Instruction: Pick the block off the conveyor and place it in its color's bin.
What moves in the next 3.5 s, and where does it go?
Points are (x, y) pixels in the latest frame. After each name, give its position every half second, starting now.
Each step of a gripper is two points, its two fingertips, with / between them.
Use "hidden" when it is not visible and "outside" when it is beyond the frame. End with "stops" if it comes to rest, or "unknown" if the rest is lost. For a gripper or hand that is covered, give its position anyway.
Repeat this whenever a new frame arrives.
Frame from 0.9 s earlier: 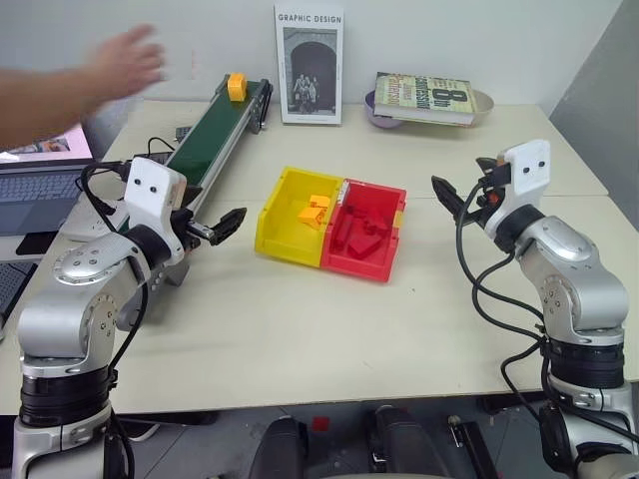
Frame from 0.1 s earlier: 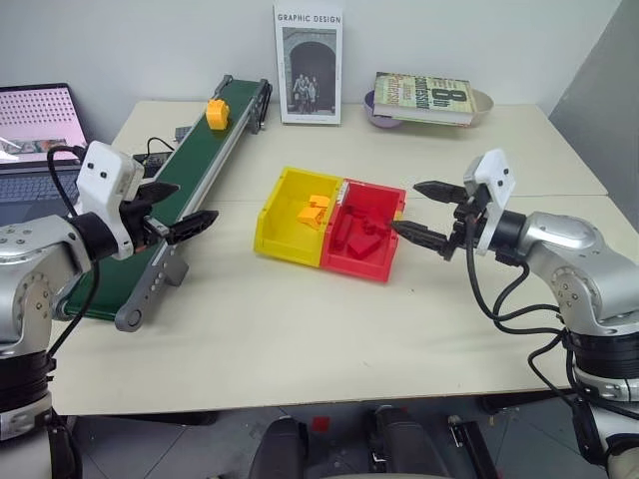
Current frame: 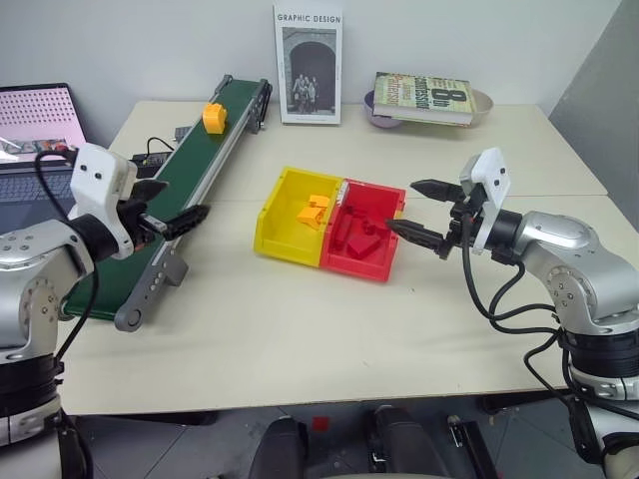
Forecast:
yellow-orange block: (214, 118) (204, 137) (186, 161) (168, 183) (160, 175) (227, 180) (297, 211) (296, 233)
left gripper: (209, 207)/(169, 184) (173, 191)/(125, 184) (180, 185)/(134, 181) (187, 188)/(145, 184) (179, 170)/(139, 169) (249, 174)/(217, 167) (314, 193)/(288, 170) (305, 197)/(279, 167)
right gripper: (385, 223)/(410, 185) (349, 230)/(370, 183) (339, 230)/(359, 179) (340, 227)/(361, 177) (343, 223)/(366, 175) (354, 232)/(382, 188) (374, 243)/(406, 202) (385, 242)/(417, 202)

